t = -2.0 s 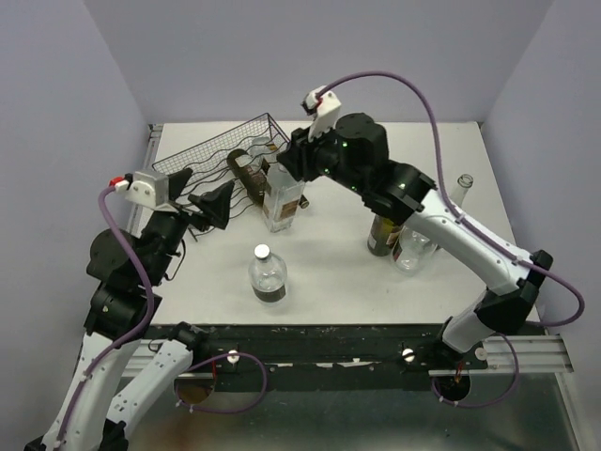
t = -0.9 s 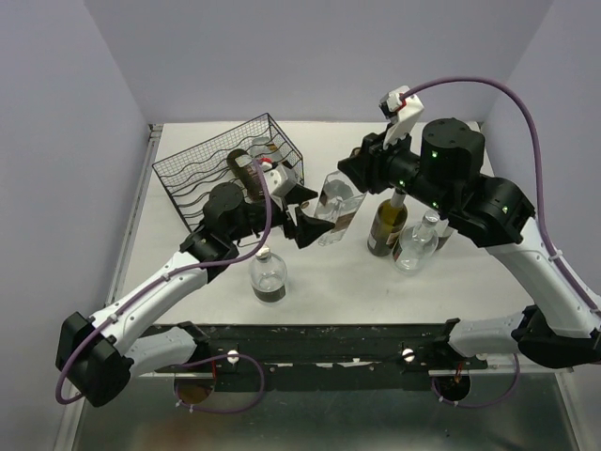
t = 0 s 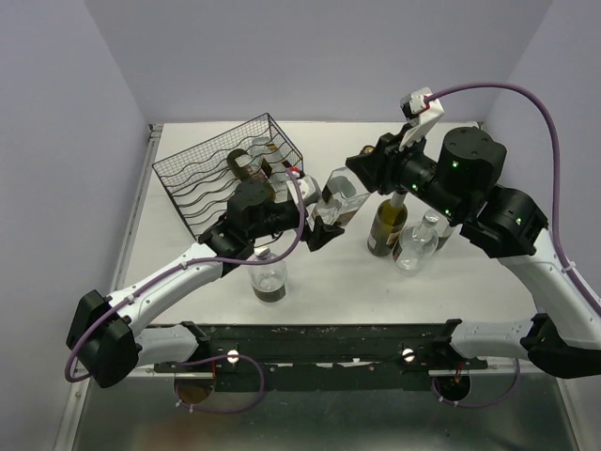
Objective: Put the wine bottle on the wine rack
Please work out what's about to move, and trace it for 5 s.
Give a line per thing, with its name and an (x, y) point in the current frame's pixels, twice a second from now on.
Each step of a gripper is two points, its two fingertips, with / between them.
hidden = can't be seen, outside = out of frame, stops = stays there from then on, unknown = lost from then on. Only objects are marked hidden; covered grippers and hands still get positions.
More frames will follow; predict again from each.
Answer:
square clear glass bottle: (340, 195) (340, 195) (340, 199) (339, 195) (338, 193) (337, 195) (333, 193) (332, 194) (330, 197) (330, 191) (331, 183)
robot's left gripper: (329, 198)/(344, 229) (334, 203)/(344, 228) (324, 198)/(336, 224) (318, 173)/(323, 198) (321, 166)/(319, 186) (319, 166)/(315, 186) (317, 164)/(312, 182) (317, 167)/(311, 186) (315, 171)/(308, 192) (315, 169)/(307, 192) (312, 155)/(309, 183)
robot's right gripper: (349, 159)/(359, 154) (349, 161)/(360, 155) (363, 165)/(394, 151) (377, 169)/(407, 155) (372, 217)/(396, 204) (364, 234)/(386, 221) (353, 239)/(373, 227) (348, 244)/(369, 231) (354, 248)/(361, 242) (353, 247)/(362, 241) (353, 236)/(362, 231)

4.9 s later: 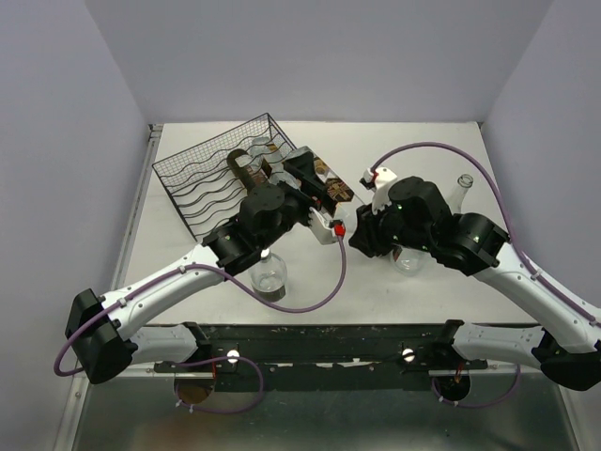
square clear glass bottle: (330, 186) (333, 171) (308, 153) (271, 140) (267, 143) (268, 146) stops
robot's left gripper: (313, 156)/(309, 184) (307, 153)/(306, 181) (273, 146)/(287, 174) (195, 141)/(243, 163) (158, 152)/(213, 166) (171, 157)/(222, 172) (172, 165)/(221, 181) (182, 164)/(230, 179) (227, 169)/(268, 190) (244, 163)/(283, 186) (251, 160)/(289, 184)
robot's right gripper: (352, 238)/(361, 233) (354, 224)/(364, 219) (329, 201)/(339, 196) (289, 182)/(299, 177) (274, 174)/(283, 170) (283, 174)/(292, 170) (279, 172)/(300, 163) (281, 148)/(309, 137) (333, 165)/(365, 152) (385, 180)/(421, 173) (389, 192)/(410, 189)

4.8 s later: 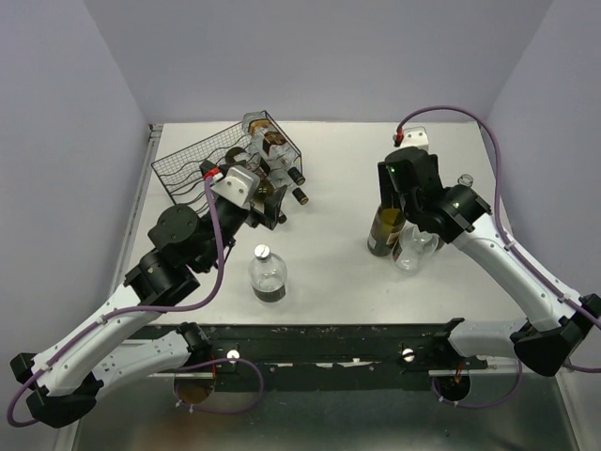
olive green wine bottle: (387, 225) (376, 228) (365, 231) (354, 237) (358, 245) (364, 250) (374, 247) (375, 241) (375, 240) (369, 228) (362, 217)
robot's left gripper: (248, 162)/(287, 185) (256, 159)/(293, 184) (286, 168)/(315, 204) (320, 200)/(333, 242) (337, 223)/(345, 262) (345, 232)/(351, 267) (359, 242)/(367, 269) (375, 240)/(379, 268) (378, 246)/(376, 275) (355, 229)/(358, 263) (340, 193)/(340, 227)
robot's right gripper: (391, 190)/(420, 186) (389, 191)/(400, 190) (384, 193)/(395, 190) (380, 205)/(389, 200) (379, 207)/(386, 202) (386, 206)/(393, 201) (389, 201)/(397, 196) (395, 194)/(403, 188) (398, 195)/(406, 189) (409, 195)/(434, 174) (419, 191)/(449, 174)

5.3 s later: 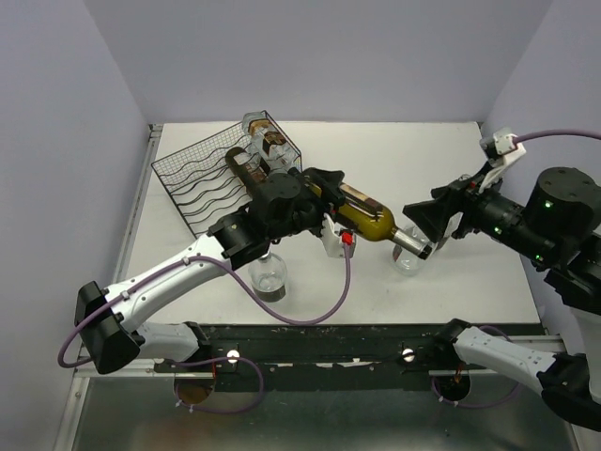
olive green wine bottle: (359, 210) (356, 196) (355, 195) (352, 192) (351, 190) (359, 182) (366, 178) (347, 189) (322, 205) (309, 219) (296, 228)
robot's left gripper: (344, 176)/(337, 205) (352, 161)/(342, 184) (353, 160)/(343, 182) (351, 157)/(343, 179) (349, 153)/(340, 176) (349, 148)/(341, 173) (338, 151)/(334, 178) (279, 132)/(309, 159) (203, 150)/(241, 151) (145, 175)/(174, 156) (166, 213)/(189, 193)
robot's right gripper: (404, 207)/(429, 191) (383, 241)/(405, 226) (375, 249)/(394, 236) (376, 242)/(384, 236) (374, 240)/(382, 235) (376, 235)/(384, 229) (384, 226)/(394, 222) (363, 236)/(372, 232) (345, 247)/(353, 243) (335, 253)/(342, 248) (322, 265)/(329, 260)

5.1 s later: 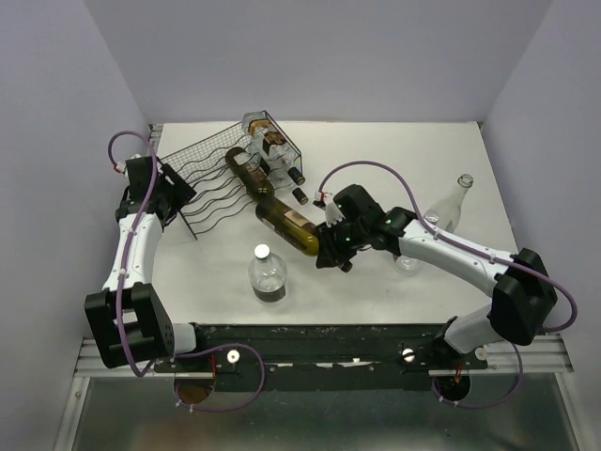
square clear glass bottle: (271, 145) (271, 145) (277, 141) (281, 139) stops
olive green wine bottle: (293, 228) (273, 225) (264, 223) (253, 207) (243, 194) (239, 190) stops
black wire wine rack: (227, 174) (227, 174) (234, 173) (238, 172) stops
dark wine bottle: (253, 179) (253, 179) (259, 177) (263, 176) stops
clear bottle with black cap: (275, 166) (275, 166) (282, 163) (285, 162) stops
robot's left gripper: (173, 210)/(192, 192) (182, 209)/(187, 205) (193, 210)/(197, 208) (198, 211)/(203, 206) (200, 211)/(205, 206) (200, 212)/(206, 205) (199, 211)/(208, 203) (198, 211)/(211, 200) (196, 210)/(210, 198) (186, 196)/(208, 182) (178, 194)/(206, 180)
robot's right gripper: (318, 265)/(325, 260) (299, 260)/(305, 256) (287, 256)/(294, 252) (270, 242)/(277, 238) (258, 230)/(265, 227) (250, 225)/(257, 222) (250, 225)/(259, 222) (249, 223)/(268, 217) (252, 213)/(274, 205) (274, 208)/(297, 194) (256, 253)/(271, 229)

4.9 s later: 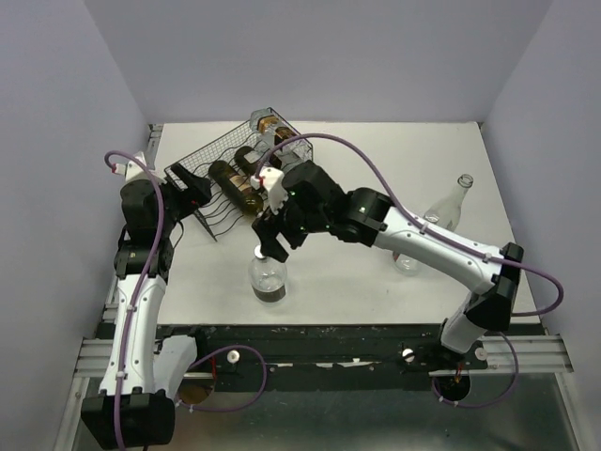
round clear bottle with white cap: (268, 276) (268, 275) (270, 271) (275, 267) (257, 268) (257, 262) (255, 257) (254, 254) (255, 252) stops
robot's left gripper: (180, 194)/(208, 179) (177, 193)/(205, 179) (183, 192)/(210, 179) (196, 190)/(221, 178) (196, 190)/(222, 178) (197, 190)/(222, 179) (197, 191)/(222, 179) (197, 190)/(222, 179) (194, 191)/(220, 180) stops
robot's right gripper: (263, 249)/(280, 225) (257, 268)/(270, 246) (261, 258)/(268, 247) (282, 252)/(290, 244) (285, 269)/(293, 263) (289, 286)/(296, 279) (288, 290)/(296, 282) (282, 282)/(294, 270) (281, 278)/(291, 266) (281, 274)/(288, 266) (288, 277)/(295, 268)

